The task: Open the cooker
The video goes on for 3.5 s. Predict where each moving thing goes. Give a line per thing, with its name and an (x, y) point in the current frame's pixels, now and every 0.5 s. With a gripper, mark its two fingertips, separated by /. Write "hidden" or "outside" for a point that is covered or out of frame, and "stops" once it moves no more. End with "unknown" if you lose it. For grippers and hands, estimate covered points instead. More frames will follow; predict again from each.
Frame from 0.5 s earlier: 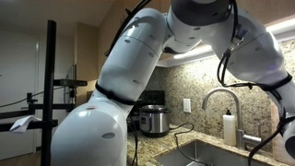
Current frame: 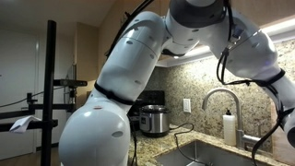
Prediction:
gripper: outside outside outside outside outside outside/(265, 156) outside/(263, 156) (267, 151)/(235, 142)

